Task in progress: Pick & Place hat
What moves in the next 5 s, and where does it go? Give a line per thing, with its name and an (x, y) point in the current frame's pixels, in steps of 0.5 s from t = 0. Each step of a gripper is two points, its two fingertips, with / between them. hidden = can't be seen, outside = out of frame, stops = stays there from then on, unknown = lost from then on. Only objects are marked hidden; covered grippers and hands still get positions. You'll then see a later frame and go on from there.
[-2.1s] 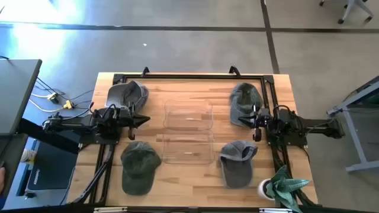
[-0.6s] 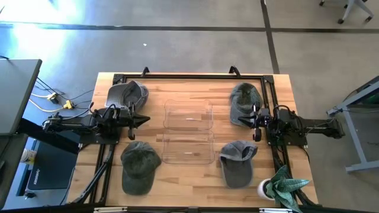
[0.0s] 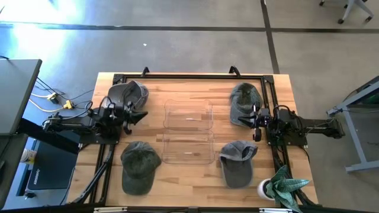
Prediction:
gray baseball cap: (128, 97) (128, 97) (128, 97) (128, 97) (128, 97) (135, 100) (149, 95) (164, 86) (179, 86) (194, 93) (200, 99)
robot's left gripper: (149, 113)/(148, 113) (150, 92)/(150, 92) (140, 95)/(140, 95) (124, 105)/(134, 110) (132, 106)/(139, 110) (146, 113)/(146, 113) (158, 102)/(158, 102) (164, 86)/(164, 86) (180, 79)/(180, 80) (190, 95)/(190, 95) (196, 98)/(196, 98)
robot's right gripper: (238, 118)/(238, 118) (238, 118)/(238, 118) (238, 118)/(238, 118) (239, 118)/(239, 118) (239, 118)/(239, 118) (239, 118)/(239, 118) (239, 118)/(239, 118) (242, 117)/(242, 117) (250, 101)/(249, 100) (229, 101)/(229, 88) (217, 106)/(213, 88)

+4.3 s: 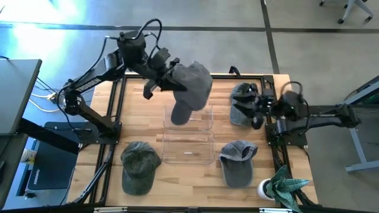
gray baseball cap: (191, 91) (197, 97) (203, 103) (209, 108) (216, 114) (226, 129) (223, 129) (221, 130) (221, 129) (222, 128) (223, 125)
robot's left gripper: (189, 90)/(189, 90) (195, 99)/(195, 99) (197, 97)/(197, 97) (197, 99)/(197, 99) (196, 99)/(195, 106) (189, 92)/(189, 100) (208, 99)/(209, 109) (214, 113)/(215, 120) (208, 126)/(207, 127) (209, 120)/(209, 120) (213, 113)/(213, 113)
robot's right gripper: (233, 104)/(232, 97) (219, 104)/(217, 87) (223, 115)/(216, 101) (226, 120)/(226, 119) (227, 117)/(227, 116) (225, 119)/(224, 119) (225, 116)/(225, 115) (225, 115)/(225, 115) (239, 122)/(239, 122) (246, 125)/(243, 122) (236, 126)/(236, 126)

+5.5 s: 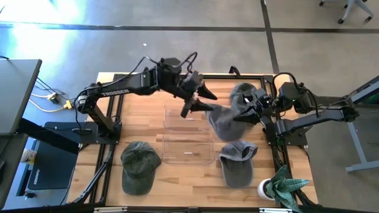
gray baseball cap: (227, 122) (228, 123) (226, 133) (221, 140) (214, 139) (213, 138) (214, 135) (209, 136) (217, 137) (222, 138) (214, 137)
robot's left gripper: (218, 102)/(215, 111) (225, 109)/(225, 118) (220, 125)/(219, 127) (215, 132)/(215, 132) (215, 131)/(215, 131) (213, 130)/(213, 130) stops
robot's right gripper: (233, 119)/(233, 119) (233, 119)/(233, 119) (236, 122)/(236, 122) (250, 136)/(246, 134) (242, 125)/(233, 115) (246, 147)/(232, 142) (242, 141)/(233, 130) (232, 129)/(226, 117) (241, 144)/(232, 140) (245, 145)/(244, 144) (233, 138)/(227, 133)

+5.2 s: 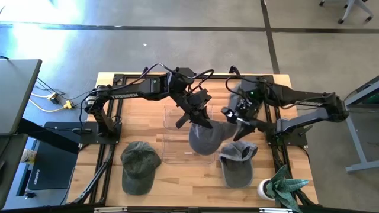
gray baseball cap: (210, 137) (219, 136) (221, 139) (227, 140) (224, 142) (223, 142) (229, 138) (226, 135) (223, 127) (220, 119) (180, 110)
robot's left gripper: (212, 128)/(212, 128) (211, 133)/(211, 133) (215, 126)/(211, 131) (218, 131)/(213, 137) (206, 140)/(202, 142) (211, 135)/(209, 137) (224, 124)/(218, 131) (227, 124)/(223, 131) (224, 129)/(224, 129) (216, 115)/(216, 115) (193, 94)/(193, 95)
robot's right gripper: (235, 141)/(226, 137) (233, 138)/(232, 138) (233, 135)/(233, 135) (236, 134)/(236, 134) (240, 134)/(240, 134) (239, 134)/(239, 134) (235, 131)/(235, 131) (233, 130)/(232, 130) (234, 130)/(232, 129) (237, 113)/(234, 110) (239, 108)/(237, 104)

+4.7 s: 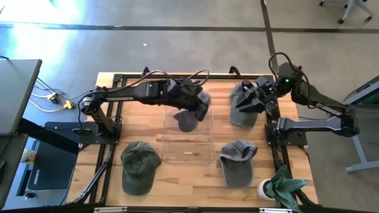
gray baseball cap: (191, 112) (174, 108) (177, 109) (182, 110) (185, 112) (184, 114) (183, 114) (183, 114) (185, 113) stops
robot's left gripper: (208, 106)/(208, 106) (186, 96)/(186, 96) (186, 96)/(186, 96) (189, 100)/(189, 100) (196, 105)/(196, 105) (190, 108)/(191, 108) (176, 108)/(182, 110) (173, 119)/(177, 124) (173, 127)/(173, 127) (184, 128)/(184, 128) (182, 128)/(184, 131)

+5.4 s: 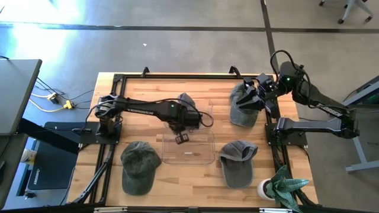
robot's left gripper: (178, 125)/(178, 127) (180, 126)/(180, 126) (188, 110)/(189, 110) (181, 107)/(181, 107) (171, 110)/(178, 112) (181, 114)/(187, 114) (186, 111)/(192, 112) (187, 107)/(192, 108) (175, 108)/(180, 110) (173, 118)/(179, 122) (175, 121)/(180, 128)
robot's right gripper: (239, 107)/(236, 104) (239, 107)/(236, 104) (238, 107)/(236, 104) (243, 110)/(240, 107) (245, 110)/(242, 107) (245, 110)/(242, 107) (245, 110)/(242, 107) (245, 110)/(242, 107) (244, 110)/(241, 107) (234, 116)/(233, 113) (239, 107)/(244, 103)

